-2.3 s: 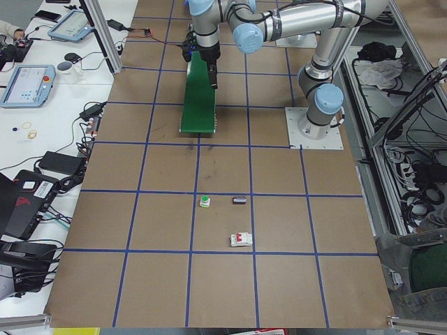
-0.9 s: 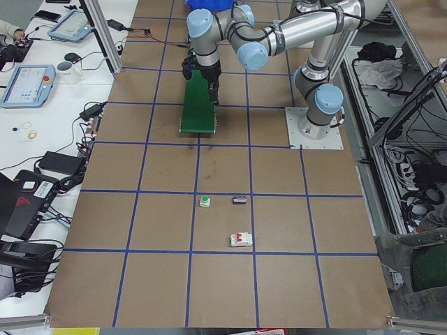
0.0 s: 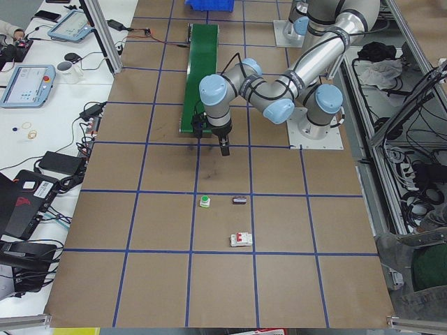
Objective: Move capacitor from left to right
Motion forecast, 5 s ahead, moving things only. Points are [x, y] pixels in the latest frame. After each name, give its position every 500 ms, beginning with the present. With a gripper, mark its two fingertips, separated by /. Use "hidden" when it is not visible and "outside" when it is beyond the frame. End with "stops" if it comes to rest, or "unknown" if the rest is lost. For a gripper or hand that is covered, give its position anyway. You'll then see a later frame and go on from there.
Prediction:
robot's left gripper: [227, 155]/[225, 136] [232, 172]/[226, 154] [240, 177]/[231, 159] [239, 192]/[229, 174] [237, 197]/[234, 177] [239, 196]/[236, 176] [248, 203]/[244, 183] [246, 209]/[242, 189] [238, 210]/[234, 190] [240, 204]/[235, 184] [240, 204]/[236, 185]

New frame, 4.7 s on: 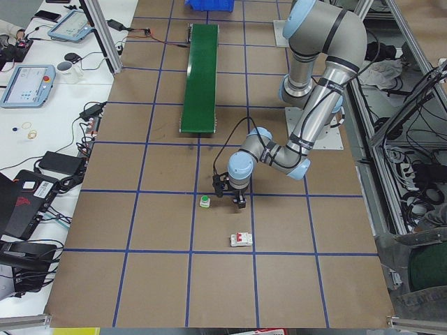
dark cylindrical capacitor: [240, 200] [240, 200] [240, 200] [240, 200] [241, 200] [244, 198] [235, 176] [224, 150] [213, 123] [206, 117] [201, 114]
robot's left gripper: [240, 203]/[236, 184] [239, 204]/[236, 185] [238, 204]/[235, 188] [238, 204]/[235, 190] [239, 204]/[237, 195] [242, 204]/[241, 197] [237, 177]/[236, 171] [221, 151]/[221, 145] [211, 128]/[209, 122] [206, 118]/[205, 112] [200, 118]/[199, 113]

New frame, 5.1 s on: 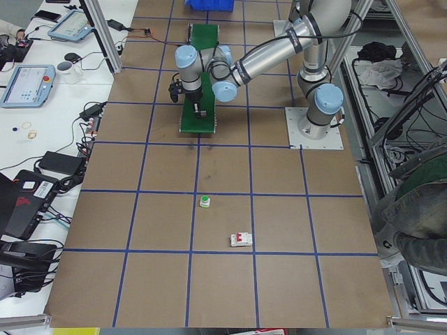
dark cylindrical capacitor: [200, 114] [197, 115] [194, 115] [195, 110] [195, 105] [195, 99] [196, 94] [196, 88] [197, 83] [197, 78] [198, 72]
robot's left gripper: [199, 118]/[198, 113] [193, 120]/[192, 115] [192, 121]/[191, 115] [188, 118]/[187, 104] [172, 105]/[171, 91] [186, 102]/[185, 89] [187, 83]/[187, 71] [188, 73]/[189, 62] [191, 63]/[191, 52] [196, 60]/[198, 49] [203, 61]/[202, 46]
robot's right gripper: outside outside outside outside outside outside outside [208, 4]/outside [206, 13]/[206, 9] [205, 18]/[206, 14] [205, 19]/[207, 15]

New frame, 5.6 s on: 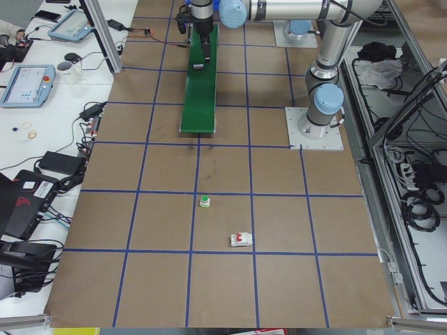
dark cylindrical capacitor: [198, 66] [199, 62] [200, 57] [200, 53] [201, 49] [201, 44] [201, 40] [201, 36] [201, 34] hidden hidden
robot's right gripper: [206, 21]/[208, 17] [205, 24]/[207, 21] [204, 26]/[206, 22] [205, 28]/[206, 23] [202, 28]/[202, 24] [202, 30]/[201, 26] [203, 31]/[202, 27] [203, 34]/[202, 30] [203, 34]/[202, 31] [203, 33]/[203, 31] [200, 15]/[199, 12]

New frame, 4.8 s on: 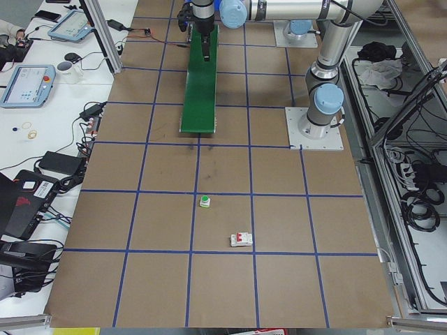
robot's right gripper: [201, 25]/[201, 23] outside outside outside outside outside outside outside outside outside outside

